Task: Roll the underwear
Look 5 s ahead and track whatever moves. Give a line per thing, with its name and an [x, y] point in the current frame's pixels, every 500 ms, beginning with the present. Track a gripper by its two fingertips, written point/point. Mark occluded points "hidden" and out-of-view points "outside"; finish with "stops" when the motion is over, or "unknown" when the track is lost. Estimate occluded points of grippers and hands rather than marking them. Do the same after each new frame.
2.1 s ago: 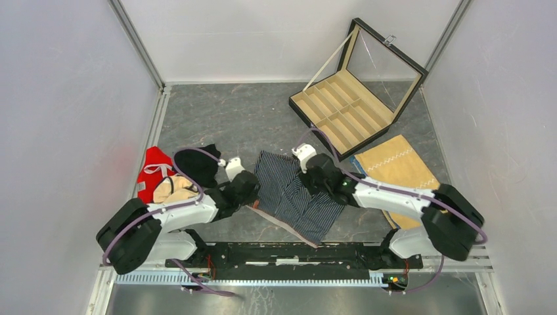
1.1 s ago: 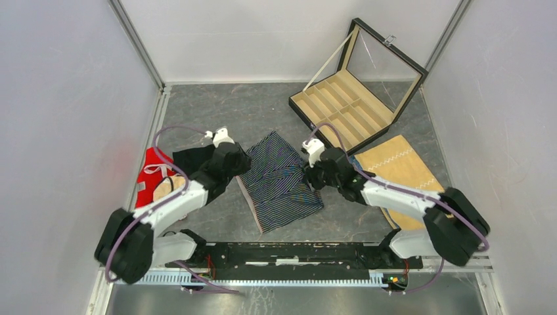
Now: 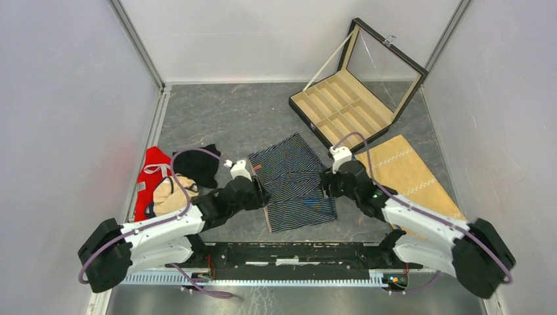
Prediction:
robot's left gripper: [261, 196]/[270, 195] [267, 228]/[277, 226] [268, 229]/[276, 226] [272, 228]/[279, 225] [274, 226]/[274, 226] [268, 226]/[268, 226] [265, 228]/[275, 223] [270, 228]/[275, 226] [271, 227]/[271, 227] [265, 226]/[265, 226] [262, 225]/[262, 225]
robot's right gripper: [320, 185]/[334, 179] [330, 211]/[347, 208] [329, 214]/[345, 211] [327, 217]/[341, 214] [328, 219]/[338, 216] [327, 221]/[337, 219] [324, 221]/[334, 219] [325, 221]/[334, 220] [329, 222]/[331, 221] [332, 219]/[332, 219] [331, 217]/[331, 217]

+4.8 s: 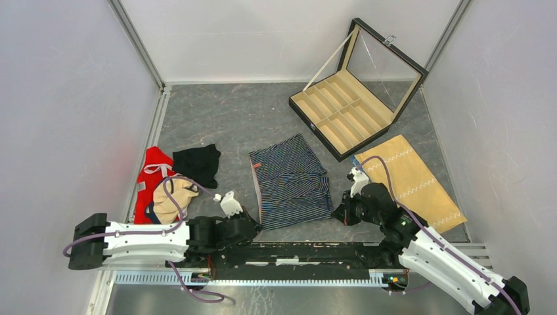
navy striped underwear: [291, 184] [292, 180] [291, 172] [291, 169] stops
robot's left gripper: [262, 226]/[262, 226] [266, 215]/[266, 215] [254, 186]/[254, 186] [251, 171]/[251, 171] [255, 168]/[255, 168] [252, 167]/[255, 165] [245, 161]/[256, 153] [265, 170]/[269, 169] [264, 188]/[264, 188] [261, 185]/[262, 185] [250, 189]/[260, 186]
robot's right gripper: [330, 215]/[330, 215] [329, 198]/[329, 198] [324, 172]/[324, 172] [312, 149]/[312, 149] [314, 147]/[314, 147] [313, 146]/[313, 146] [307, 141]/[318, 139] [306, 165]/[311, 163] [316, 180]/[318, 179] [317, 176]/[320, 174] [316, 185]/[322, 182]

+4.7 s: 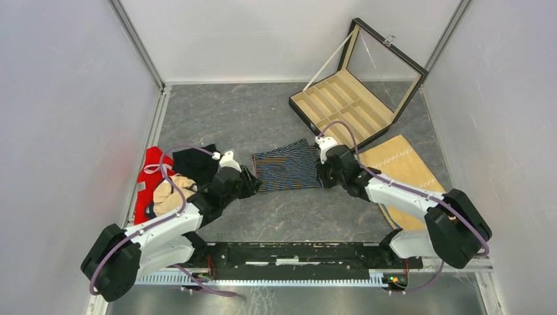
navy striped underwear: [289, 167] [289, 167] [290, 167] [291, 170] [292, 174] [292, 177] [292, 177] [293, 177] [293, 178] [294, 178] [298, 179]
robot's left gripper: [255, 183]/[261, 182] [250, 190]/[260, 188] [258, 190]/[258, 190] [274, 210]/[274, 210] [260, 212]/[277, 209] [237, 185]/[254, 178] [252, 176]/[264, 172] [258, 177]/[262, 176] [256, 180]/[265, 178] [257, 183]/[264, 181] [266, 185]/[266, 185]
robot's right gripper: [317, 178]/[321, 176] [318, 183]/[325, 180] [321, 186]/[327, 183] [323, 188]/[328, 185] [324, 187]/[330, 184] [322, 189]/[329, 186] [322, 189]/[329, 186] [322, 190]/[329, 186] [321, 191]/[328, 187] [320, 192]/[327, 188] [307, 179]/[319, 174]

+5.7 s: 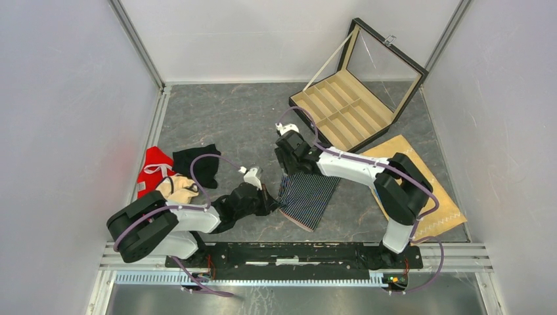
navy striped underwear: [309, 192] [310, 192] [311, 193] [310, 193] [306, 194] [302, 195] [299, 197] [297, 197] stops
robot's right gripper: [287, 168]/[299, 164] [292, 160]/[302, 156] [300, 160]/[304, 158] [302, 155]/[302, 155] [291, 157]/[291, 157] [281, 164]/[281, 164] [281, 164]/[281, 164] [274, 165]/[274, 165] [269, 174]/[272, 173] [266, 176]/[276, 170] [261, 169]/[269, 165]

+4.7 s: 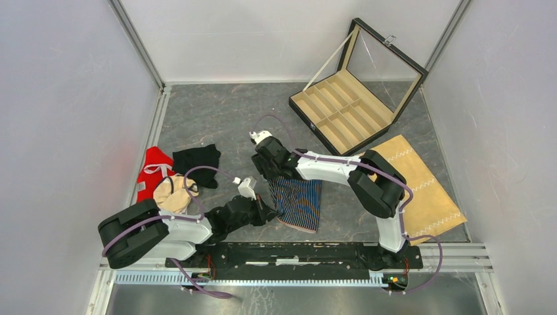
navy striped underwear: [296, 201] [296, 201] [296, 201] [295, 198] [291, 193] [288, 189] [287, 187] [288, 190] [288, 189] [290, 190] [294, 192]
robot's left gripper: [278, 213]/[278, 213] [278, 213]/[278, 213] [278, 213]/[278, 213] [270, 216]/[270, 216] [261, 213]/[261, 213] [253, 196]/[253, 196] [256, 196]/[256, 196] [261, 201]/[261, 201] [256, 190]/[256, 190] [259, 188]/[259, 188] [274, 204]/[274, 204]
robot's right gripper: [263, 174]/[273, 168] [266, 174]/[272, 169] [268, 171]/[269, 170] [278, 161]/[278, 161] [278, 156]/[278, 156] [285, 145]/[285, 145] [295, 154]/[295, 154] [301, 158]/[301, 158] [309, 162]/[309, 162] [315, 173]/[315, 173] [312, 171]/[312, 171]

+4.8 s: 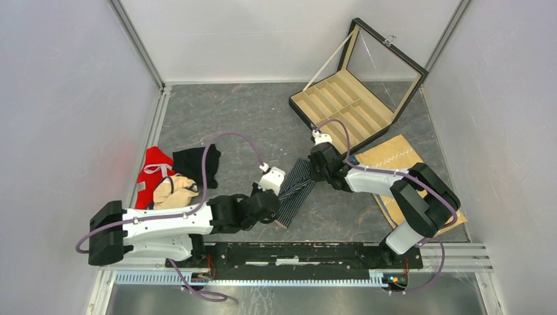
navy striped underwear: [293, 191] [295, 192] [298, 193] [299, 194] [303, 193] stops
robot's left gripper: [272, 198]/[272, 198] [281, 212]/[281, 212] [289, 220]/[289, 220] [297, 225]/[297, 225] [301, 225]/[301, 225] [304, 226]/[306, 227] [302, 225]/[311, 232] [297, 221]/[314, 234] [288, 214]/[302, 222] [272, 207]/[290, 212] [275, 213]/[291, 217]
robot's right gripper: [312, 172]/[312, 172] [312, 171]/[312, 171] [312, 171]/[312, 171] [311, 171]/[311, 171] [314, 166]/[314, 166] [318, 166]/[319, 166] [317, 159]/[324, 157] [321, 172]/[328, 170] [306, 189]/[306, 189] [301, 211]/[301, 211] [302, 210]/[302, 210]

